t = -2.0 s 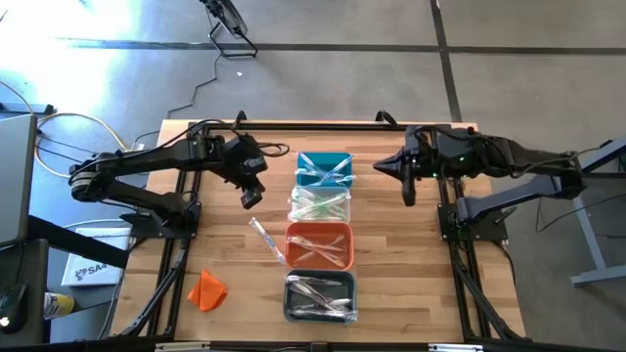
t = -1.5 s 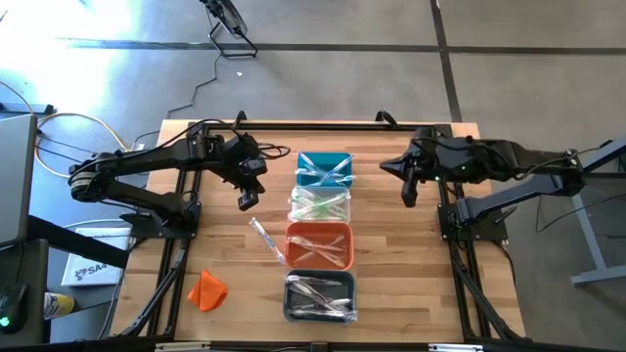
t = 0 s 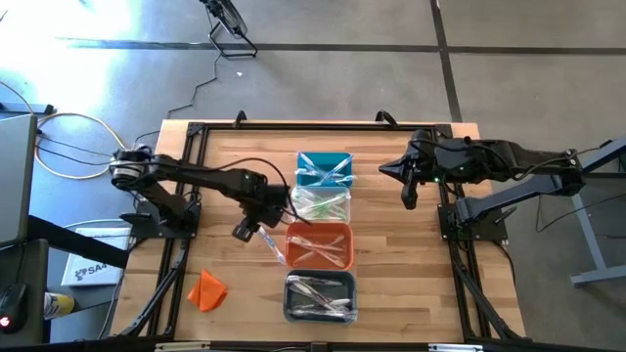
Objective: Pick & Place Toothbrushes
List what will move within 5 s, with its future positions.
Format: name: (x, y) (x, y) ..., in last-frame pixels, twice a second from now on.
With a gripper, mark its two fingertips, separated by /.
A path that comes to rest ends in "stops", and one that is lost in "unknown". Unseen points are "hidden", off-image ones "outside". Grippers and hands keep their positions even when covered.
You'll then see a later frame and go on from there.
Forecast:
plastic-wrapped blue toothbrush: (267, 241) (267, 241) (267, 240) (255, 238) (239, 237) (243, 236) (253, 234) (260, 231) hidden (317, 140) (324, 142)
robot's left gripper: (264, 220)/(259, 228) (266, 227)/(261, 235) (264, 229)/(259, 237) (251, 232)/(251, 233) (227, 229)/(227, 230) (232, 230)/(231, 230) (245, 227)/(245, 228) (244, 222)/(243, 223) (244, 210)/(243, 211) (298, 160)/(299, 161) (321, 146)/(321, 147)

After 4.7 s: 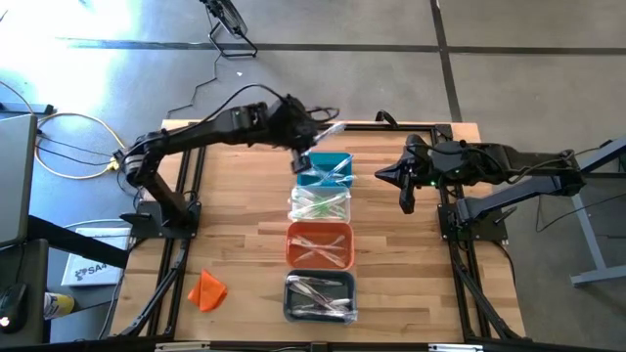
plastic-wrapped blue toothbrush: (317, 140) (328, 144) (329, 152) (328, 162) (330, 168) stops
robot's left gripper: (314, 143)/(314, 144) (325, 150)/(325, 151) (325, 156)/(325, 157) (320, 169)/(321, 170) (320, 171)/(321, 172) (319, 171)/(321, 173) (321, 169)/(326, 174) (322, 169)/(327, 174) (326, 170)/(327, 172) (328, 169)/(328, 170) (322, 165)/(322, 166)

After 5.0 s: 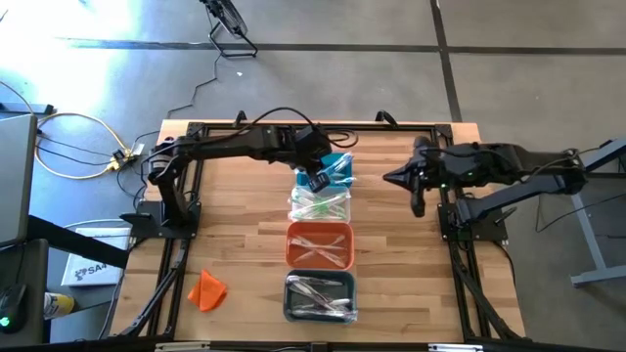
robot's left gripper: (322, 165)/(322, 166) (318, 174)/(319, 174) (307, 178)/(307, 178) (296, 213)/(296, 213) (299, 216)/(299, 216) (298, 215)/(298, 216) (295, 209)/(295, 209) (268, 202)/(268, 203) (232, 194)/(231, 194) (219, 198)/(219, 199) (237, 212)/(236, 212)
robot's right gripper: (383, 178)/(383, 178) (401, 169)/(401, 168) (398, 174)/(398, 173) (398, 172)/(398, 172) (400, 165)/(400, 165) (393, 172)/(393, 172) (407, 177)/(407, 177) (425, 174)/(425, 174) stops

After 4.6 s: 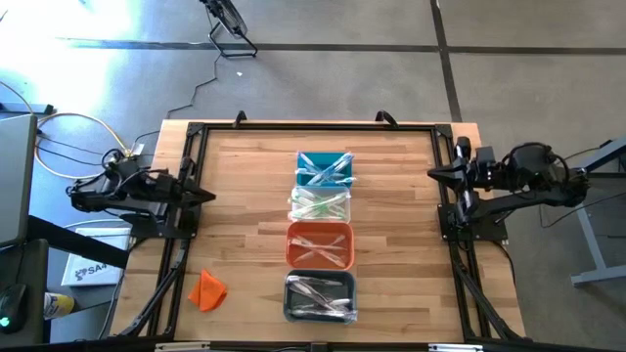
robot's left gripper: (219, 197)/(219, 198) (239, 214)/(239, 215) (243, 222)/(242, 222) (243, 221)/(243, 222) (243, 221)/(243, 222) (243, 221)/(243, 221) (243, 221)/(243, 221) (243, 215)/(243, 215) (244, 215)/(243, 215) (244, 215)/(244, 215) (172, 267)/(171, 267)
robot's right gripper: (427, 173)/(427, 173) (427, 173)/(427, 173) (427, 173)/(427, 172) (460, 168)/(460, 168) (477, 163)/(477, 162) (438, 179)/(438, 179) (406, 194)/(406, 194) (397, 198)/(397, 198) (394, 202)/(394, 202) stops

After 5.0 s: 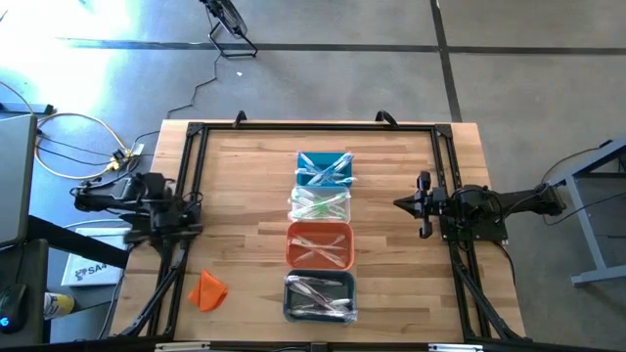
robot's left gripper: (172, 267)/(171, 267) (168, 266)/(168, 266) (170, 266)/(169, 266) (222, 234)/(222, 234) (231, 220)/(231, 220) (241, 226)/(240, 227) stops

